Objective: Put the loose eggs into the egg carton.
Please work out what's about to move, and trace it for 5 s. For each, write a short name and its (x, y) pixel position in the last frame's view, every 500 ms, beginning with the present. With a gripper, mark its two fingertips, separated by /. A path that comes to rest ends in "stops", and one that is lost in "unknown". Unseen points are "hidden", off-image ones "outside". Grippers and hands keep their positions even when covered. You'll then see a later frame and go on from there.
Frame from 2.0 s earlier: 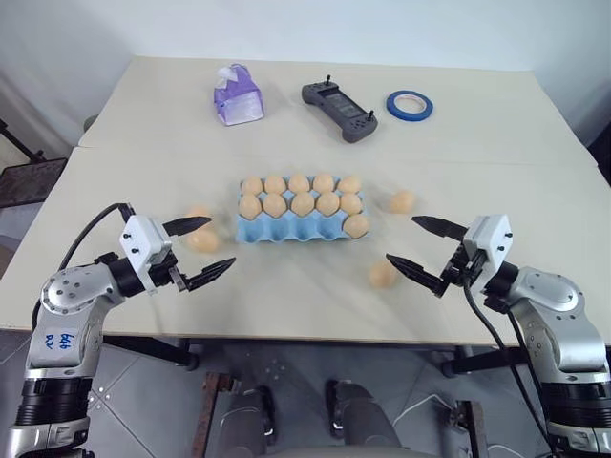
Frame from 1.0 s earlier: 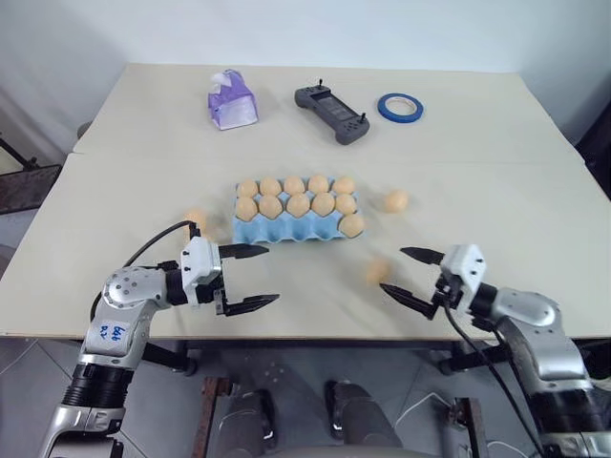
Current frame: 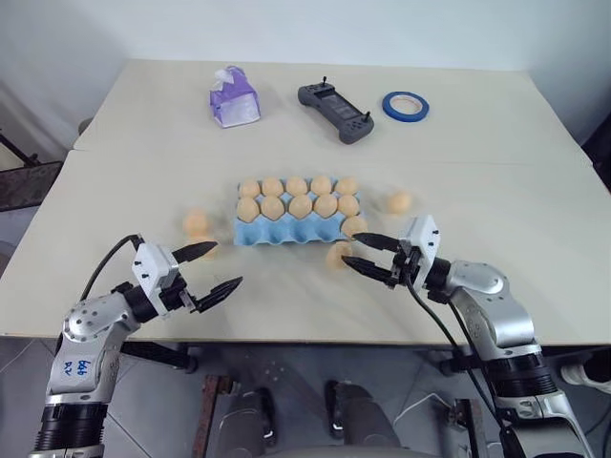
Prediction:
brown egg: (339, 255) (336, 254) (328, 264) (323, 273) (320, 271) (328, 217) (334, 230) (331, 229) stops
brown egg: (399, 202) (397, 202) (396, 201) (396, 202) (396, 202) (399, 201) (406, 203) (404, 204) (403, 203) (389, 206) (349, 213)
left gripper: (218, 243)/(243, 278) (222, 248)/(245, 283) (228, 248)/(250, 285) (230, 246)/(251, 284) (230, 245)/(251, 283) (230, 244)/(251, 282) (229, 243)/(251, 281) (250, 233)/(271, 273) (249, 235)/(270, 275) (237, 240)/(261, 278) (221, 240)/(248, 276)
right gripper: (352, 236)/(341, 257) (338, 229)/(321, 266) (327, 246)/(313, 283) (325, 250)/(311, 282) (316, 259)/(307, 278) (327, 204)/(314, 224) (361, 202)/(339, 239) (453, 231)/(419, 250) (426, 199)/(393, 216) (394, 187)/(364, 204) (350, 193)/(327, 215)

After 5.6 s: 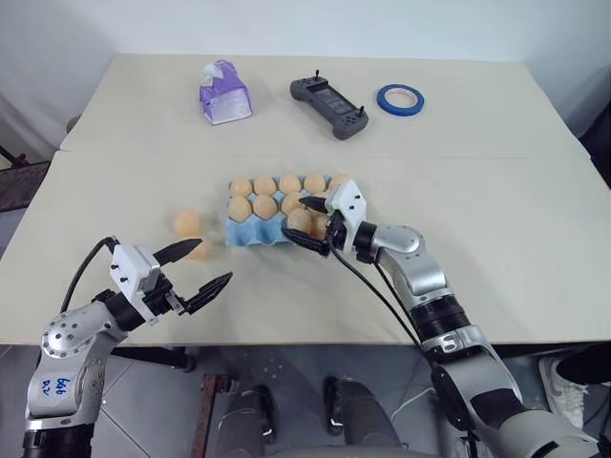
brown egg: (195, 248) (200, 244) (199, 243) (196, 244) (196, 248) (200, 247) (225, 227) (273, 226) stops
brown egg: (187, 224) (194, 220) (194, 220) (190, 220) (187, 213) (174, 206) (176, 199) (182, 202) (179, 216) (178, 230) (177, 243)
left gripper: (202, 239)/(233, 273) (159, 253)/(196, 278) (123, 261)/(166, 275) (177, 220)/(216, 235) (192, 227)/(226, 240) (197, 231)/(222, 240) (230, 212)/(247, 227) (274, 209)/(296, 235) (195, 225)/(228, 247) (128, 245)/(171, 262) (149, 231)/(188, 245)
right gripper: (298, 199)/(282, 229) (341, 214)/(326, 254) (375, 242)/(363, 285) (365, 245)/(352, 288) (364, 240)/(349, 282) (363, 239)/(347, 280) (365, 243)/(348, 283) (375, 242)/(354, 281) (374, 241)/(353, 281) (372, 238)/(352, 278) (371, 232)/(351, 272)

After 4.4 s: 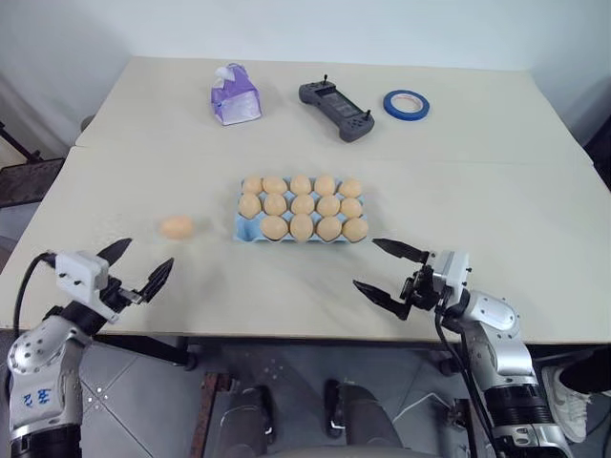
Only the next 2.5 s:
brown egg: (177, 227) (178, 240) (175, 249) (196, 239) (243, 209) (239, 225)
left gripper: (132, 239)/(174, 258) (140, 240)/(180, 253) (174, 220)/(204, 233) (205, 219)/(224, 231) (253, 187)/(274, 207) (215, 198)/(243, 229)
right gripper: (372, 239)/(352, 281) (371, 233)/(352, 273) stops

